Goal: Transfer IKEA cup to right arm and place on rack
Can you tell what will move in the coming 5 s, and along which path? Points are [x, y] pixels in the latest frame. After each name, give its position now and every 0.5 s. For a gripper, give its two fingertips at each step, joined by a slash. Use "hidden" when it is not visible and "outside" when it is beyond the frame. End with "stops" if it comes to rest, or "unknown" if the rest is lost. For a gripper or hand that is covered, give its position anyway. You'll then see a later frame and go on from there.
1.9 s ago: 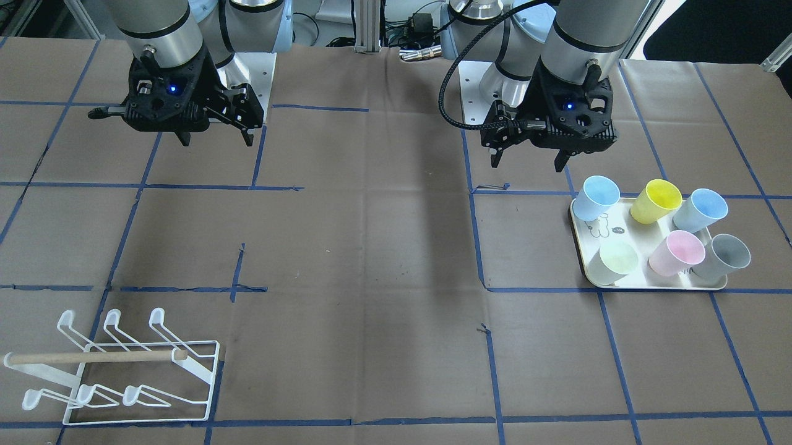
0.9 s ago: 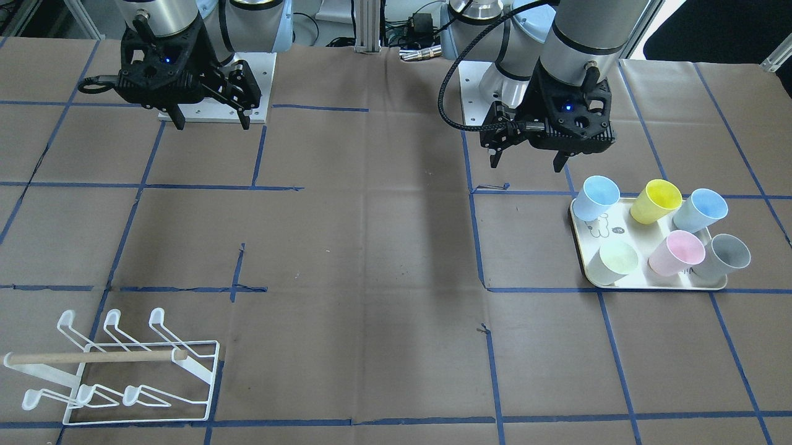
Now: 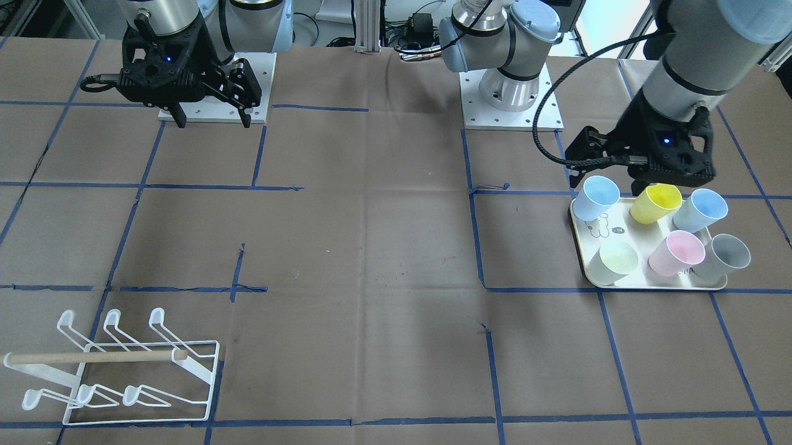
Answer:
white plastic cup: [613, 262] [613, 262] [613, 262] [613, 262] [613, 262] [613, 262] [613, 262] [631, 243] [653, 224] [656, 259] [603, 299]
robot's left gripper: [630, 192]/[574, 184] [670, 204]/[618, 198] [644, 233]/[598, 231] [624, 253]/[581, 252] [618, 259]/[576, 257] [615, 259]/[578, 258] [596, 256]/[590, 256] [612, 239]/[610, 239] [643, 215]/[642, 215] [649, 237]/[647, 237] [595, 300]/[593, 299]
robot's right gripper: [245, 124]/[187, 124] [247, 125]/[189, 126] [247, 128]/[190, 128] [247, 128]/[190, 128] [251, 132]/[194, 133] [277, 163]/[225, 165] [305, 182]/[270, 181] [316, 195]/[299, 197] [333, 193]/[323, 202] [351, 199]/[344, 208] [353, 201]/[347, 210]

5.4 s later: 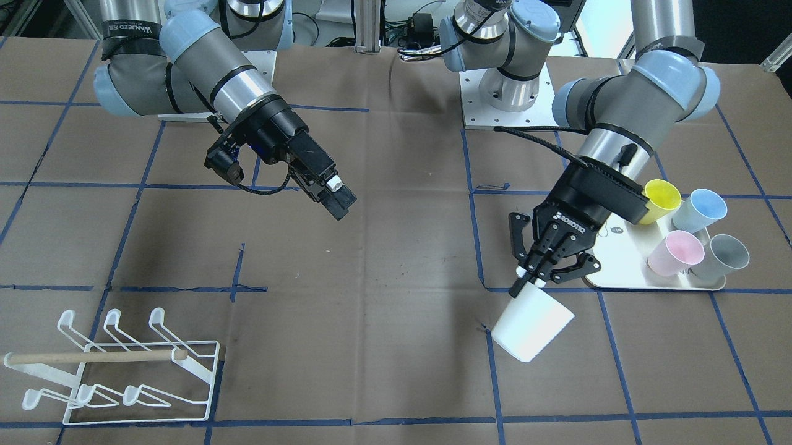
white plastic cup: [532, 324] [488, 309] [443, 295] [408, 281] [394, 275] stops
robot's left gripper: [519, 301]/[517, 300] [436, 270]/[435, 269] [418, 267]/[416, 266] [389, 256]/[388, 255] [385, 253]/[384, 252] stops
robot's right gripper: [348, 204]/[343, 214] [349, 207]/[344, 216] [349, 219]/[344, 224] [349, 238]/[345, 239] [349, 255]/[345, 253] [355, 261]/[350, 259] [371, 270]/[364, 265] [383, 271]/[374, 265] [387, 269]/[377, 264] [389, 276]/[379, 270] [393, 280]/[382, 273]

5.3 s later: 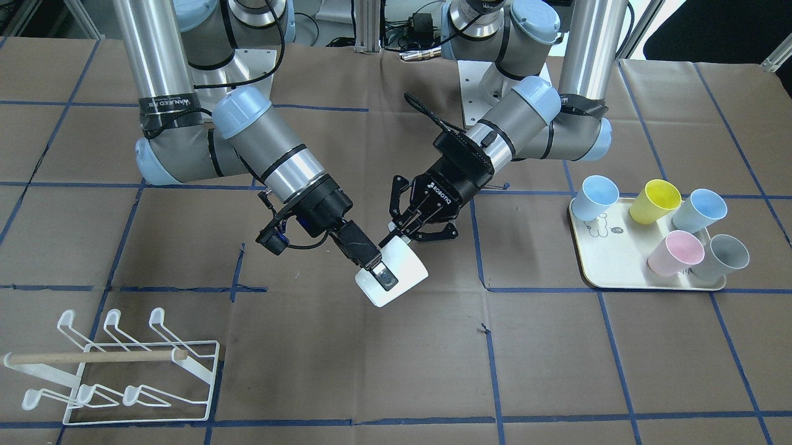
white plastic cup: [391, 272] [389, 270] [387, 268] [365, 279] [343, 289] [314, 300] [242, 317] [171, 334] [102, 358] [70, 384] [85, 398]
robot's left gripper: [381, 250]/[380, 249] [375, 248]/[374, 246] [378, 248]/[375, 245] [407, 263]/[374, 232] [457, 267]/[408, 229] [511, 266]/[458, 233] [560, 273]/[503, 254] [558, 226]/[499, 221] [569, 168]/[510, 168] [567, 159]/[508, 158] [580, 161]/[524, 157]
robot's right gripper: [389, 284]/[379, 277] [388, 288]/[381, 283] [389, 287]/[382, 282] [389, 287]/[382, 282] [377, 295]/[367, 292] [309, 322]/[292, 326] [252, 333]/[220, 344] [167, 353]/[117, 360] [89, 378]/[31, 381] [81, 405]/[24, 406] [101, 417]/[48, 418]

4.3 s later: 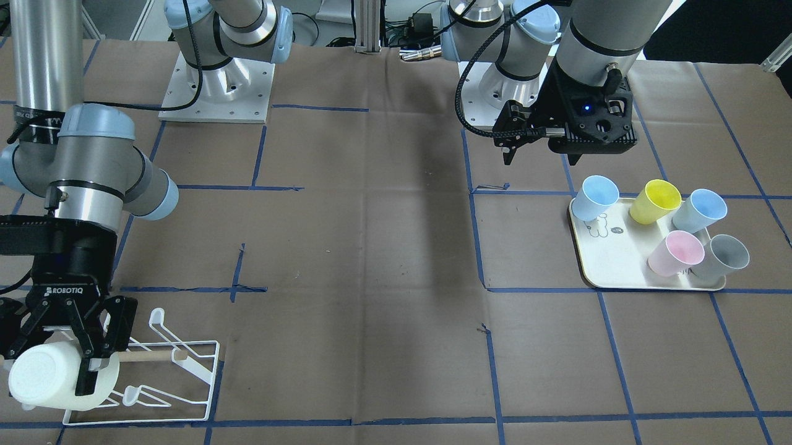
white plastic cup: [63, 376] [78, 395] [94, 399] [110, 399] [127, 398] [141, 398] stops
light blue plastic cup: [596, 198] [596, 198] [596, 198] [596, 198] [596, 198] [596, 198] [596, 198] [596, 198] [598, 198] [602, 199] [630, 201]
robot's left gripper: [567, 161]/[508, 160] [568, 159]/[510, 157] [611, 163]/[558, 159] [636, 162]/[588, 158] [629, 161]/[585, 158] [616, 177]/[574, 176] [601, 191]/[563, 190] [594, 191]/[556, 190] [599, 190]/[561, 190] [591, 193]/[580, 193] [613, 189]/[611, 189]
robot's right gripper: [79, 394]/[21, 396] [91, 413]/[37, 415] [110, 418]/[59, 419] [126, 415]/[77, 417] [132, 414]/[78, 416] [136, 410]/[68, 412] [118, 387]/[38, 392] [153, 325]/[63, 339] [198, 274]/[137, 298] [252, 241]/[228, 273] [284, 230]/[287, 255]

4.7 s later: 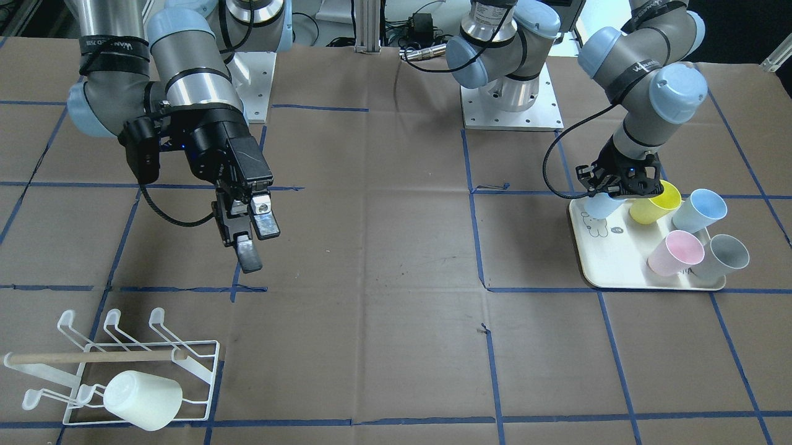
light blue plastic cup: [604, 199] [650, 202] [696, 206] [685, 281] [625, 319] [544, 307] [464, 295] [425, 286] [402, 278] stops
robot's left gripper: [595, 193]/[593, 193] [632, 179]/[631, 179] [684, 170]/[683, 170] [674, 259]/[673, 259] [607, 325]/[605, 324] [513, 300]/[511, 299] [440, 272]/[439, 270] [409, 263]/[408, 262] [390, 257]/[389, 256] stops
robot's right gripper: [271, 234]/[261, 264] [288, 229]/[297, 251] [291, 231]/[302, 249] [295, 249]/[305, 257] [301, 244]/[305, 246] [304, 241]/[304, 242] [304, 242]/[301, 245] [304, 245]/[301, 247] [308, 249]/[304, 250] [318, 259]/[312, 257] [358, 267]/[346, 265]

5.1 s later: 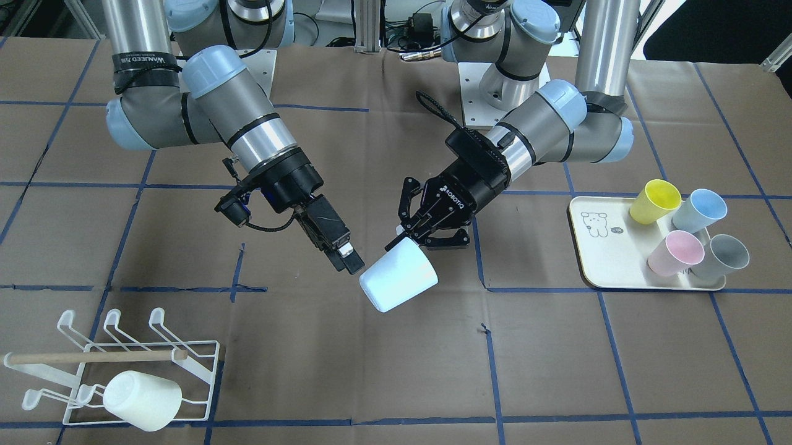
robot's left gripper: [388, 254]/[386, 253] [388, 254]/[387, 253] [388, 254]/[387, 253] [388, 254]/[387, 253] [388, 254]/[387, 253] [388, 254]/[387, 253] [388, 254]/[387, 252] [388, 253]/[387, 252] [388, 253]/[387, 252] [389, 255]/[385, 249] [403, 264]/[378, 235]
robot's right gripper: [364, 268]/[351, 266] [376, 273]/[362, 271] [384, 274]/[370, 271] [399, 275]/[384, 271] [401, 275]/[386, 272] [402, 282]/[387, 277] [402, 284]/[387, 280] [404, 284]/[388, 280] stops

